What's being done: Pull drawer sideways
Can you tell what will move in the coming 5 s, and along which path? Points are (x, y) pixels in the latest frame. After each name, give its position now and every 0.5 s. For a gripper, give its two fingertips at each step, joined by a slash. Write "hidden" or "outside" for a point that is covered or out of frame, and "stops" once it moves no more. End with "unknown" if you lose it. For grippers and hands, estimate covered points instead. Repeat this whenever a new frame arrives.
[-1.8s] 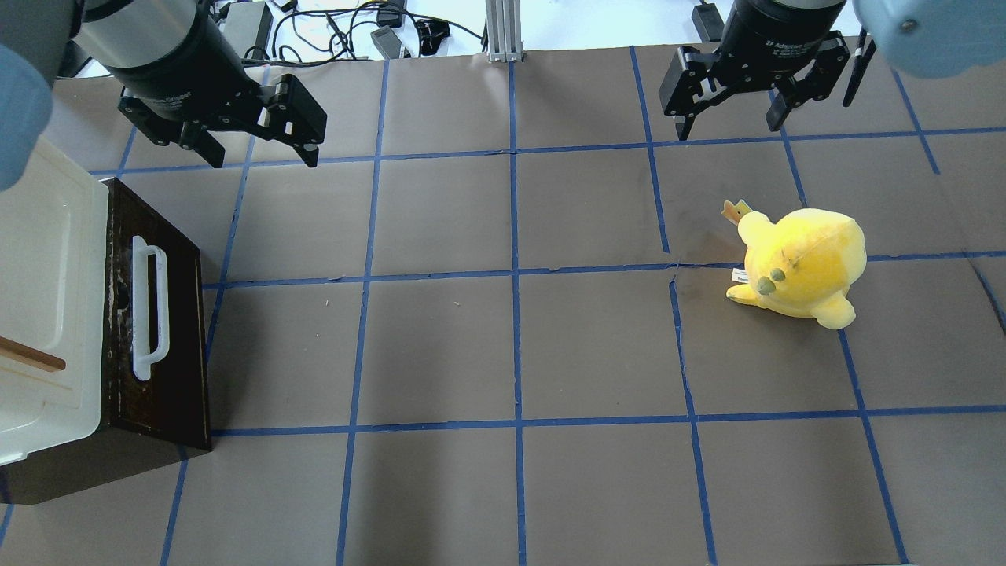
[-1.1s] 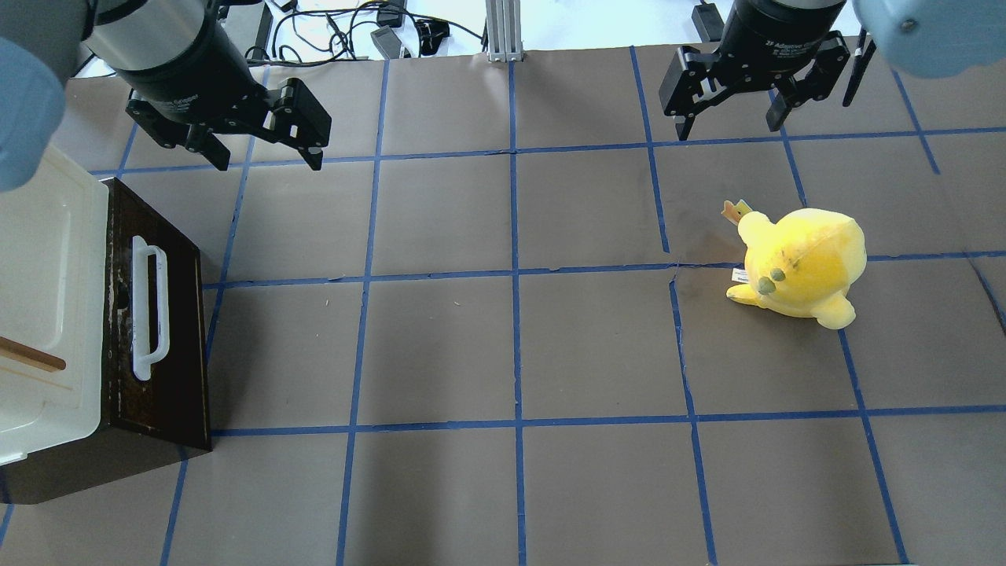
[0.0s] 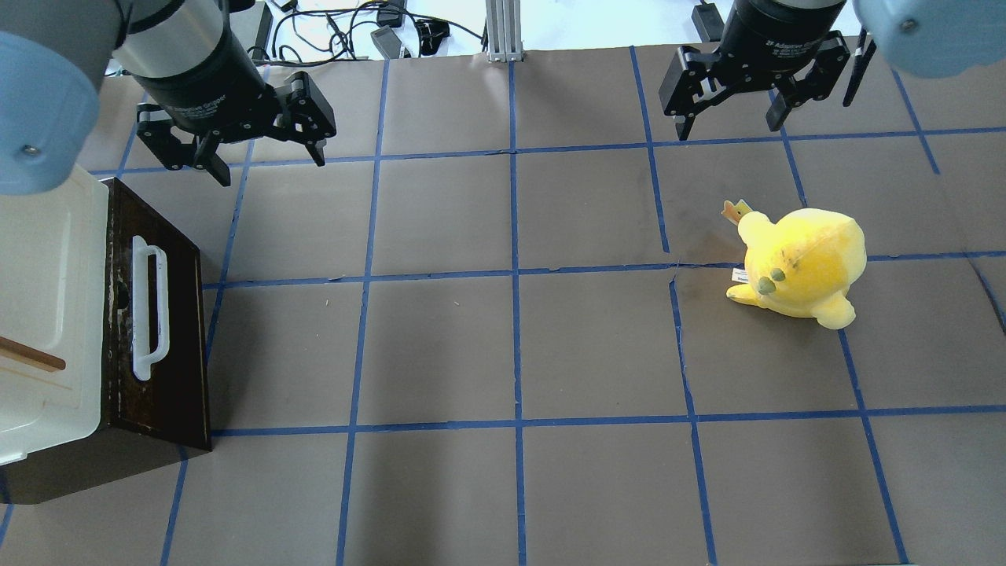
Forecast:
robot's left gripper: (232, 180)/(317, 162) (249, 233)/(328, 215) (224, 270)/(298, 267) (190, 274)/(260, 289) (182, 284)/(241, 311) (176, 264)/(225, 299) (154, 264)/(202, 302) (135, 274)/(184, 312) (131, 268)/(174, 302) (132, 270)/(169, 300) (136, 278)/(164, 299)

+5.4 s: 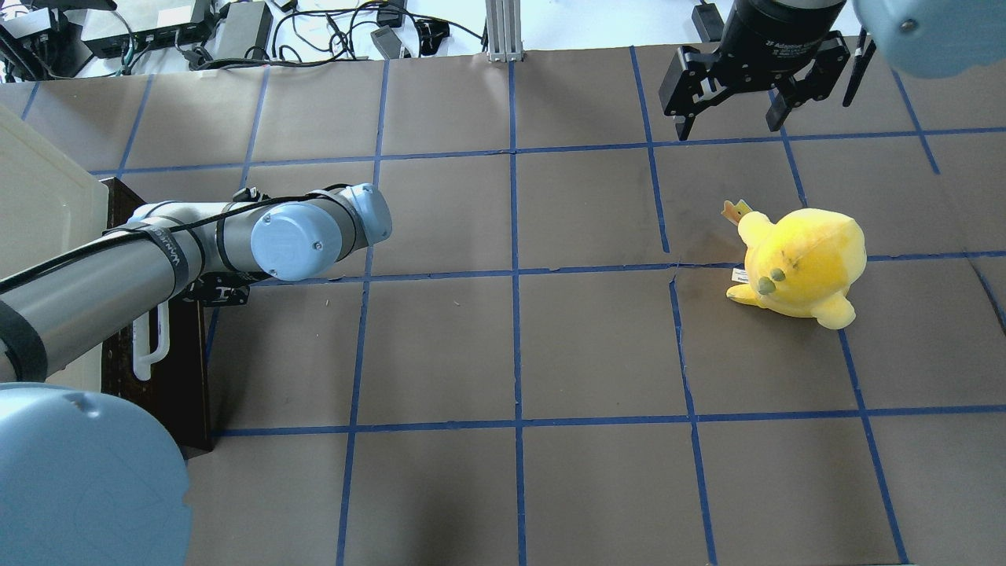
dark wooden drawer with white handle: (104, 319) (104, 319) (104, 319) (104, 319) (105, 318) (106, 317) (115, 315) (126, 313) (141, 310) (155, 307) (163, 306)
robot's left gripper: (137, 278)/(163, 298) (139, 280)/(160, 297) (141, 282)/(159, 296) (143, 283)/(157, 294) (144, 283)/(158, 293) (148, 278)/(162, 289) (158, 275)/(171, 285) (172, 274)/(186, 284) (198, 269)/(211, 279) (207, 267)/(221, 276) (222, 264)/(236, 273)

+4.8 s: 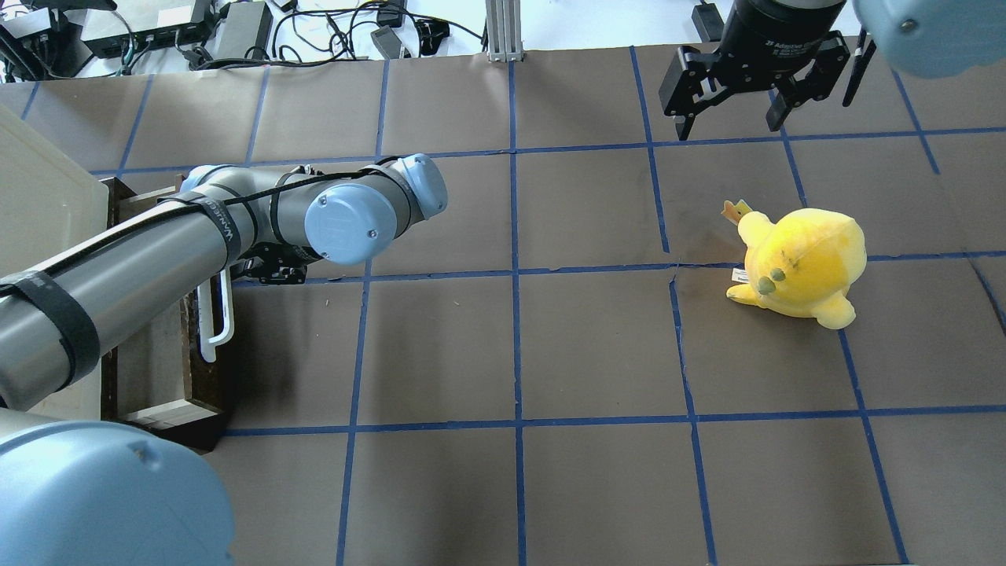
dark wooden drawer with white handle: (159, 307) (170, 304) (179, 302) stops
robot's left gripper: (218, 265)/(232, 275) (226, 262)/(241, 272) (232, 260)/(247, 269) (230, 257)/(249, 270) (220, 242)/(269, 278) (221, 225)/(275, 261) (240, 197)/(310, 220) (229, 183)/(315, 193) (224, 167)/(313, 164) (226, 167)/(312, 161) (209, 165)/(294, 168)

